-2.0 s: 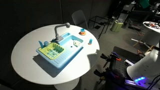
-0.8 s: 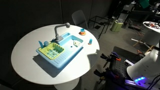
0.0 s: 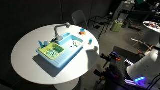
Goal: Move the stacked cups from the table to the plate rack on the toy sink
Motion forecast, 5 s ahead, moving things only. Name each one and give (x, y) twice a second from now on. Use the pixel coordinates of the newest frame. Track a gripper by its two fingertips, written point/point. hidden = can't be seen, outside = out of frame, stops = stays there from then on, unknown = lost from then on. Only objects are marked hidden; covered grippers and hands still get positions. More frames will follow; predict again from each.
stacked blue and orange cups: (90, 42) (90, 42) (90, 42) (90, 42) (90, 42) (90, 42) (90, 42) (90, 42) (91, 41) (89, 37) (88, 32)
gripper: (112, 12)/(109, 17) (106, 11)/(103, 16) (100, 17)/(97, 21) (96, 23)/(94, 27) (95, 29)/(92, 33) (94, 35)/(91, 39) (93, 38)/(90, 43) (93, 39)/(91, 43) (93, 39)/(91, 41) (92, 39)/(91, 40) (90, 33)/(89, 35)

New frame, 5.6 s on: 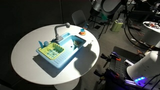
stacked blue and orange cups: (86, 26) (85, 26) (85, 30) (88, 36) (89, 39) (86, 39) (83, 38) (82, 38) (81, 39) (78, 40) (71, 42)
gripper: (88, 24)/(87, 26) (86, 23)/(85, 26) (87, 28)/(87, 31) (91, 34)/(92, 36) (90, 37)/(92, 40) (87, 36)/(89, 39) (84, 34)/(86, 38) (83, 35)/(85, 38) (83, 35)/(85, 39) (79, 36)/(81, 40) (72, 38)/(74, 42)

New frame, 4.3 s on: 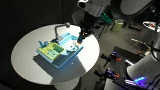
stacked blue and orange cups: (80, 39) (73, 41) (67, 43) (61, 42) (61, 44) (59, 45) (57, 46) (56, 48) (55, 49) stops
gripper: (82, 36)/(83, 39) (74, 38)/(76, 41) (69, 40)/(70, 43) (63, 39)/(64, 42) (63, 40)/(63, 44) (61, 42)/(61, 45) (58, 42)/(57, 45) (57, 44)/(57, 48) (57, 45)/(57, 49) (56, 45)/(55, 48) (56, 45)/(56, 49)

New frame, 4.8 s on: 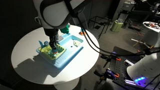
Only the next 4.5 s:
stacked blue and orange cups: (54, 50) (54, 50) (55, 50) (58, 52) stops
gripper: (56, 45)/(56, 49) (56, 45)/(56, 49) (56, 45)/(56, 49) (56, 44)/(55, 50) (56, 43)/(55, 51) (54, 42)/(53, 51) (57, 40)/(56, 49) (66, 39)/(66, 49) (80, 40)/(79, 49) (91, 36)/(88, 43)

